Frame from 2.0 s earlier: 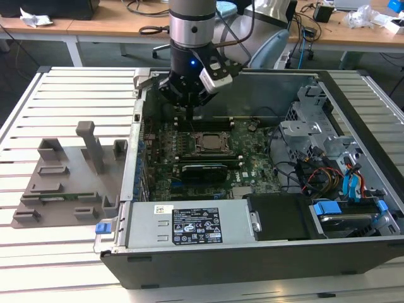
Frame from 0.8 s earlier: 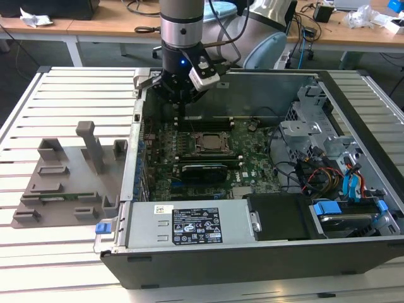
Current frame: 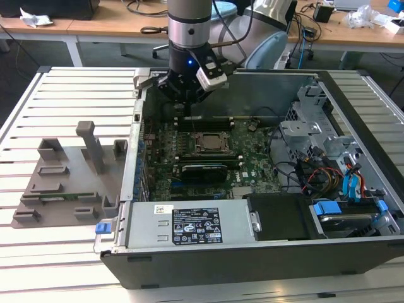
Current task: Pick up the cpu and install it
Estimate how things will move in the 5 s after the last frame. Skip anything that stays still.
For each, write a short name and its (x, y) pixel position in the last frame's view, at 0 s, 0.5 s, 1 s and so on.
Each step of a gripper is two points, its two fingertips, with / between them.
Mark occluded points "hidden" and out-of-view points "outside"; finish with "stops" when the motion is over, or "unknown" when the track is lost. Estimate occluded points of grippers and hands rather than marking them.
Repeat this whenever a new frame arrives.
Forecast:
hooked metal CPU socket lever: (193, 124) (196, 125) (199, 125) (202, 125) (205, 125) (205, 125) (205, 125) (205, 125) (206, 125) stops
gripper: (188, 116)/(188, 116) (198, 116)/(198, 116) (201, 115)/(201, 115) (201, 119)/(201, 119) (201, 120)/(201, 120) (201, 121)/(200, 121) (200, 123)/(200, 123) (200, 124)/(200, 124) (202, 125)/(202, 125) (203, 125)/(203, 125) (206, 126)/(205, 126)

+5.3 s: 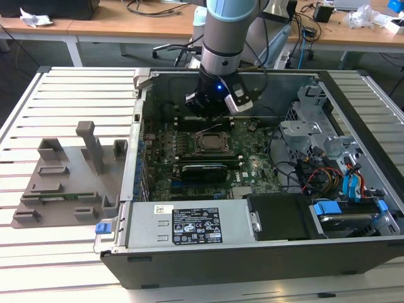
gripper: (207, 127)/(207, 127) (211, 129)/(210, 129) (213, 130)/(213, 130) (215, 130)/(215, 130) (216, 132)/(215, 132) (216, 134)/(216, 134) (216, 134)/(216, 134) (216, 132)/(216, 132) (217, 129)/(217, 129) (218, 135)/(218, 135) (219, 139)/(218, 139)

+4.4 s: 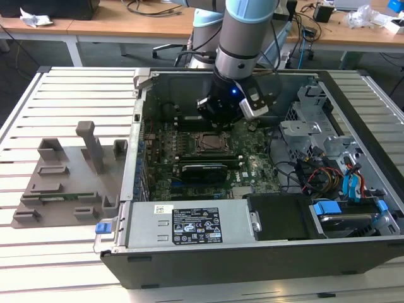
gripper: (218, 134)/(217, 134) (218, 139)/(218, 139) (220, 131)/(220, 131) (221, 123)/(221, 123) (221, 123)/(221, 123) (221, 123)/(221, 123) (221, 123)/(221, 123) (222, 128)/(222, 128) (223, 132)/(223, 132) (223, 129)/(222, 129) (222, 136)/(222, 136)

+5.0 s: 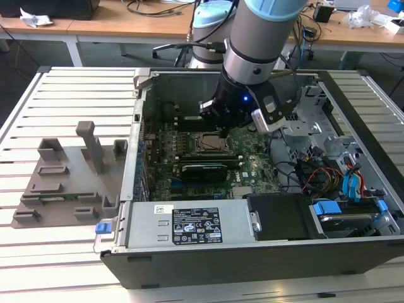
gripper: (222, 136)/(222, 136) (222, 141)/(221, 141) (220, 145)/(220, 145) (218, 148)/(217, 148) (210, 152)/(210, 152) (203, 154)/(203, 154) (198, 154)/(198, 154) (195, 154)/(195, 154) (193, 153)/(193, 153) stops

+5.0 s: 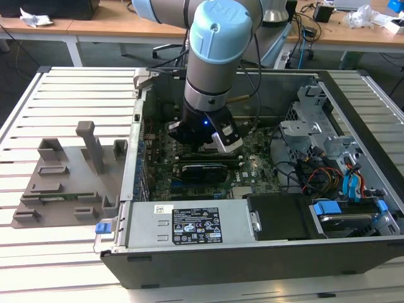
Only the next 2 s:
gripper: (194, 150)/(194, 150) (198, 145)/(197, 145) (203, 145)/(203, 145) (208, 145)/(208, 145) (214, 144)/(214, 144)

